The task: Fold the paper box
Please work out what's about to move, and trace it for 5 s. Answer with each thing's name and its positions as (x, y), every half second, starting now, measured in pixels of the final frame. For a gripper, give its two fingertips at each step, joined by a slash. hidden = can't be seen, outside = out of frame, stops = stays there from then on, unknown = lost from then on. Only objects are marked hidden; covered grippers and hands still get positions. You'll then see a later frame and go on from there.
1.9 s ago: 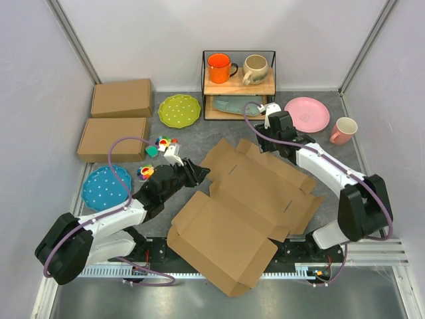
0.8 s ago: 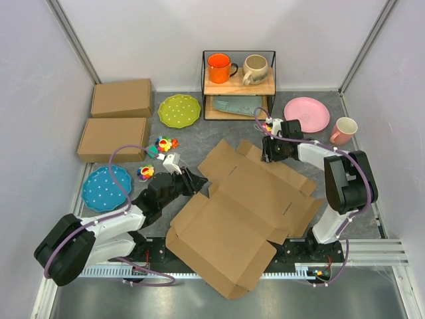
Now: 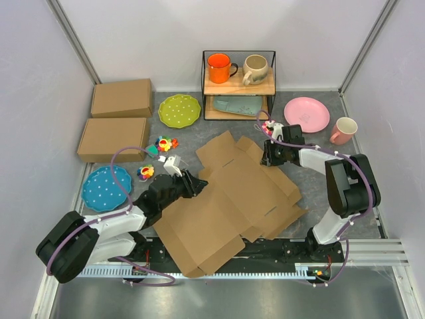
brown cardboard box blank: (225, 203) (215, 203) (228, 214) (237, 213) (242, 213) (242, 214) (242, 214) (242, 217) stops
robot's left gripper: (202, 181)/(206, 181) (202, 180)/(206, 180) (191, 166)/(197, 165) (181, 162)/(191, 159) (194, 155)/(207, 155) (204, 148)/(215, 151) (212, 156)/(212, 156) (210, 167)/(210, 167) (213, 169)/(213, 169) (215, 161)/(215, 161) (218, 166)/(218, 166)
robot's right gripper: (262, 163)/(266, 162) (254, 165)/(254, 165) (251, 162)/(251, 162) (256, 162)/(256, 162) (258, 162)/(258, 162) (257, 163)/(257, 163) (256, 164)/(256, 164) (256, 163)/(256, 163) (258, 166)/(258, 166) (259, 168)/(259, 168) (262, 168)/(262, 168)

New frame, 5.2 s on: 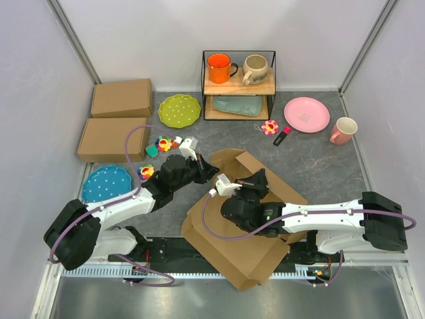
brown cardboard box blank: (244, 218) (250, 223) (243, 219) (239, 218) (235, 216) stops
robot's left gripper: (219, 169)/(219, 169) (221, 179)/(221, 179) (220, 179)/(221, 179) (209, 174)/(210, 174) (213, 175)/(214, 175) (206, 176)/(212, 178) (186, 171)/(193, 171) (205, 164)/(211, 163) (209, 172)/(217, 174) (210, 169)/(219, 173) (217, 170)/(226, 175)
robot's right gripper: (262, 169)/(262, 169) (263, 174)/(263, 174) (257, 173)/(257, 173) (243, 164)/(243, 164) (247, 166)/(247, 166) stops

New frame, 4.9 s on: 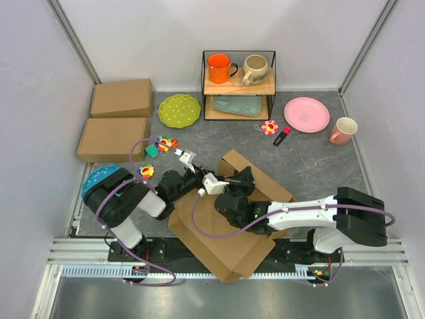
brown cardboard box blank: (232, 215) (232, 215) (227, 215) (226, 216) (227, 212) (230, 208) (234, 202) (234, 198) (234, 202) (236, 198) (236, 198)
robot's left gripper: (215, 171)/(224, 176) (220, 164)/(229, 170) (228, 160)/(228, 160) (226, 160)/(226, 160) (223, 153)/(223, 153) (214, 154)/(214, 154) (210, 153)/(210, 153) (204, 151)/(204, 151) (195, 160)/(195, 160) (190, 160)/(190, 160) (190, 160)/(190, 160)
robot's right gripper: (247, 167)/(247, 167) (247, 167)/(247, 167) (246, 167)/(246, 167) (240, 171)/(245, 164) (235, 168)/(253, 153) (227, 162)/(247, 150) (226, 151)/(227, 150) (234, 144)/(248, 140) (275, 156)/(293, 157) (277, 166)/(296, 169) (278, 164)/(287, 165)

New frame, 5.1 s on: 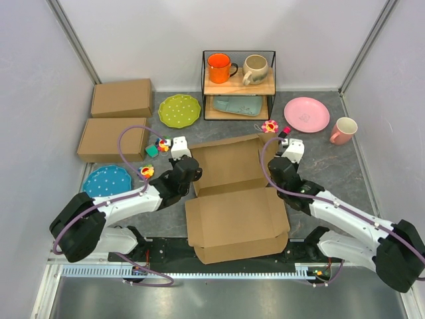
robot's left gripper: (190, 160)/(190, 160) (193, 156)/(193, 156) (196, 151)/(196, 151) (197, 150)/(197, 150) (195, 152)/(195, 152) (195, 151)/(195, 151) (197, 152)/(197, 152) (199, 152)/(199, 152) stops
robot's right gripper: (278, 164)/(284, 164) (274, 164)/(274, 164) (260, 167)/(260, 167) (268, 151)/(285, 151) (305, 150)/(311, 154) (275, 159)/(287, 163) (261, 158)/(273, 160) (260, 152)/(267, 152) (260, 152)/(272, 152) (258, 166)/(272, 166) (267, 174)/(268, 174)

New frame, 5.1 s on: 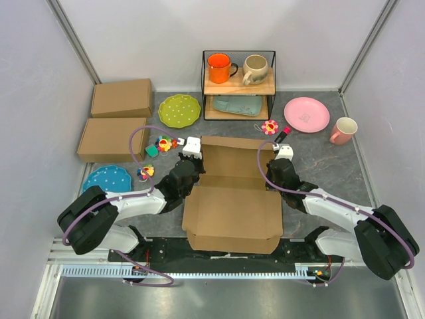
brown cardboard box blank: (234, 195) (233, 196) (231, 194) (234, 185) (237, 188) (240, 193) (240, 190) (238, 184) stops
robot's left gripper: (201, 150)/(201, 150) (202, 151)/(202, 151) (200, 150)/(200, 150) (201, 139)/(201, 139) (203, 148)/(203, 148) (207, 154)/(207, 154) (205, 149)/(205, 149) stops
robot's right gripper: (268, 175)/(268, 175) (265, 163)/(274, 163) (268, 155)/(268, 155) (270, 144)/(270, 144) (270, 149)/(271, 149) (275, 160)/(278, 161) (272, 155)/(272, 155) (265, 153)/(274, 154) (264, 156)/(284, 159) (270, 153)/(290, 156) (266, 134)/(285, 140)

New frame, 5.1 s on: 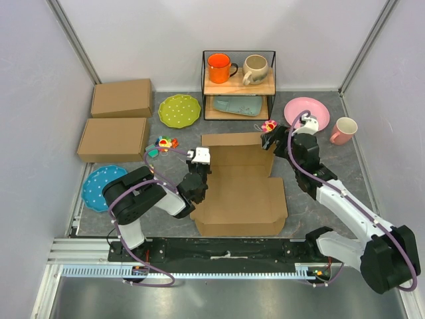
robot's left gripper: (203, 148)/(203, 148) (202, 152)/(202, 152) (190, 155)/(207, 159) (200, 167)/(215, 177) (187, 137)/(204, 137) (202, 155)/(213, 153) (208, 149)/(212, 148) (209, 143)/(213, 142) stops
robot's right gripper: (264, 135)/(282, 141) (260, 140)/(276, 144) (262, 141)/(277, 145) (263, 142)/(278, 146) (264, 144)/(279, 148) (264, 145)/(278, 148) (266, 147)/(282, 151) (268, 140)/(285, 145) (269, 143)/(284, 148) (280, 126)/(293, 134) (275, 136)/(284, 141)

